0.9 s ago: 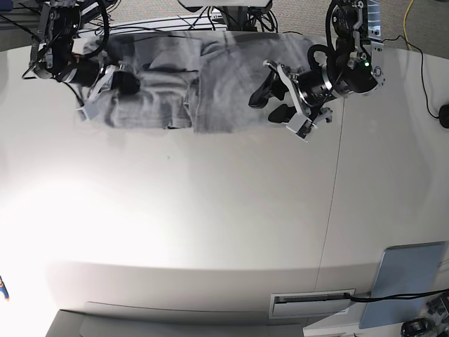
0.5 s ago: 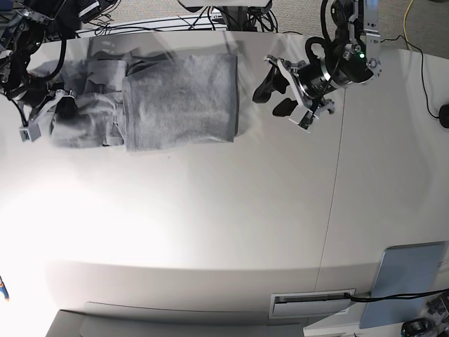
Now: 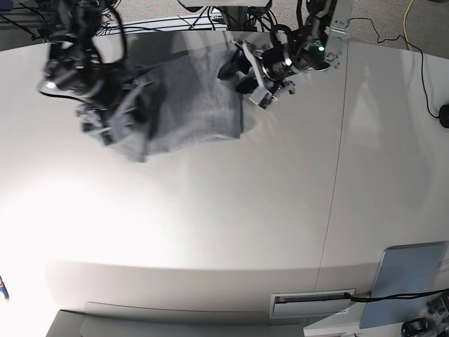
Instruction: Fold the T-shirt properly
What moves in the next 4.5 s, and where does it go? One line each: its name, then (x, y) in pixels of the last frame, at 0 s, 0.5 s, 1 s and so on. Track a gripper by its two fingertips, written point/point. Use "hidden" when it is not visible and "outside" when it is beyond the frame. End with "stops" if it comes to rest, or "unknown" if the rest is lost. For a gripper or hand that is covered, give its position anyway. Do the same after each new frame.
grey T-shirt with black lettering: (172, 103) (189, 105) (202, 109) (203, 109) (203, 109) (209, 123) (225, 131) (234, 132) (240, 133) (242, 133)
robot's left gripper: (239, 92)/(222, 80) (237, 90)/(221, 77) (261, 101)/(243, 90) (272, 104)/(265, 100) (203, 50)/(201, 48) (244, 90)/(243, 89) (278, 153)/(276, 152) (324, 124)/(323, 124) (342, 6)/(341, 6) outside
robot's right gripper: (146, 111)/(143, 112) (197, 115)/(192, 117) (243, 103)/(232, 115) (170, 142)/(160, 147) (150, 169)/(149, 170) (155, 149)/(155, 149) (174, 101)/(174, 101) (112, 65)/(112, 65) outside outside

